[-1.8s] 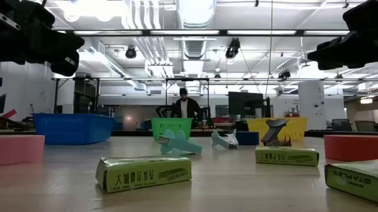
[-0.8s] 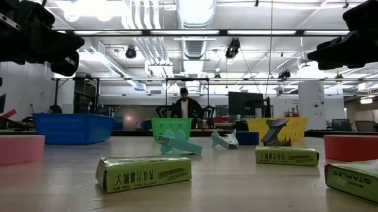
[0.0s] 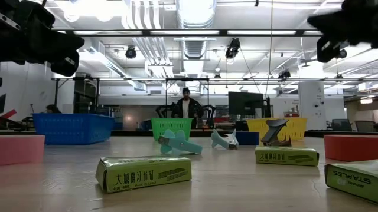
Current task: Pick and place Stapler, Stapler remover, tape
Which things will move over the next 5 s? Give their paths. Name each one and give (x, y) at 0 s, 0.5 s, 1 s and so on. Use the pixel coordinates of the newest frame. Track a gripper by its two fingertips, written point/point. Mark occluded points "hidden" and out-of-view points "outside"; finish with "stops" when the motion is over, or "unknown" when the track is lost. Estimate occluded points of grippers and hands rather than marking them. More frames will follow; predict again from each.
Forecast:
red tape roll: (357, 148) (357, 148) (357, 148) (357, 148) (356, 143) (320, 108) (279, 73) (270, 92) (267, 113) (271, 123) (273, 129)
robot's right gripper: (307, 20)/(307, 20) (290, 55)/(288, 62) (329, 81)/(325, 106) (339, 123)/(339, 134) (355, 151)/(353, 154) (327, 127)/(327, 128) (276, 79)/(278, 80) (270, 96)/(272, 97) (269, 119)/(271, 119) (275, 123)/(277, 122) (277, 129)/(278, 128)

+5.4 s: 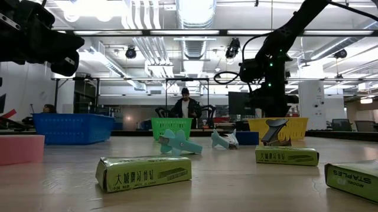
robot's right gripper: (273, 129)/(278, 128) (275, 114)/(280, 113) (287, 89)/(287, 91) (367, 75)/(354, 83) outside outside outside outside outside (292, 80)/(292, 80) (278, 88)/(279, 87)

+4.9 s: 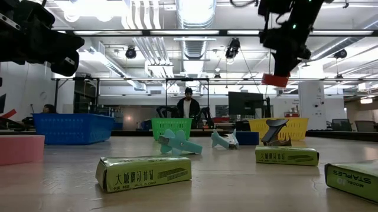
red tape roll: (275, 81) (277, 106) (278, 118) (280, 125) (282, 128) stops
blue tape roll: (246, 138) (246, 138) (246, 138) (246, 138) (246, 138) (246, 138) (246, 138) (246, 138) (246, 138) (247, 138) (242, 127)
robot's right gripper: (277, 82)/(278, 82) (280, 108)/(282, 107) (281, 119)/(282, 119) (282, 127)/(284, 127) (281, 131)/(283, 131) (274, 120)/(280, 119) (248, 104)/(252, 106) (241, 122)/(244, 122) (242, 130)/(244, 130) (245, 140)/(247, 139) (240, 129)/(241, 128)

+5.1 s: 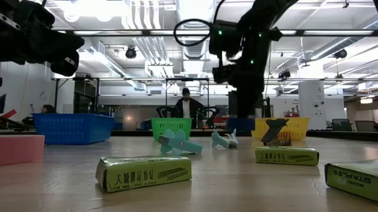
blue tape roll: (241, 124) (250, 88) (268, 107) (283, 123) (284, 125) (284, 125) (284, 125) (284, 125) (284, 125) hidden hidden
robot's right gripper: (241, 123)/(241, 123) (251, 89)/(252, 89) (277, 103)/(279, 104) (282, 122)/(283, 122) (281, 126)/(283, 126) (278, 120)/(283, 121) (271, 90)/(278, 94) (267, 68)/(271, 81) (274, 93)/(280, 106) (287, 109)/(293, 122) (280, 114)/(286, 125)

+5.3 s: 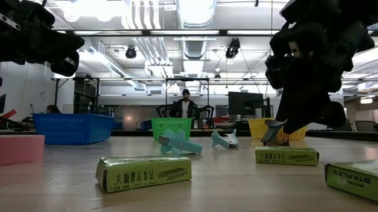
dark staple remover: (275, 134) (271, 129) (241, 106) (202, 96) (180, 103) (174, 122) (173, 132) stops
robot's right gripper: (280, 122)/(286, 132) (280, 132)/(281, 134) (244, 105)/(244, 105) (205, 92)/(205, 92) (181, 104)/(181, 104) (180, 116)/(180, 116) (178, 109)/(182, 112) (193, 94)/(197, 98) (226, 115)/(231, 117) (240, 131)/(245, 133) (237, 128)/(242, 131)

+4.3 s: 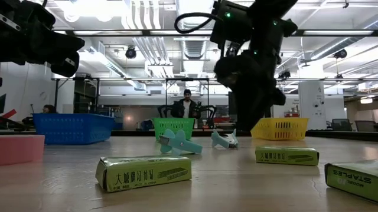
light teal stapler: (224, 140) (224, 140) (223, 140) (221, 140) (222, 140) (219, 135) (201, 114) (183, 102) (177, 115) (174, 126) (174, 130)
robot's right gripper: (242, 128)/(247, 130) (236, 126)/(242, 129) (231, 128)/(236, 130) (227, 128)/(230, 130) (229, 133)/(233, 135) (228, 134)/(228, 134) (195, 102)/(195, 102) (184, 96)/(184, 96) (181, 111)/(181, 111) (177, 111)/(180, 112) (160, 82)/(161, 86)

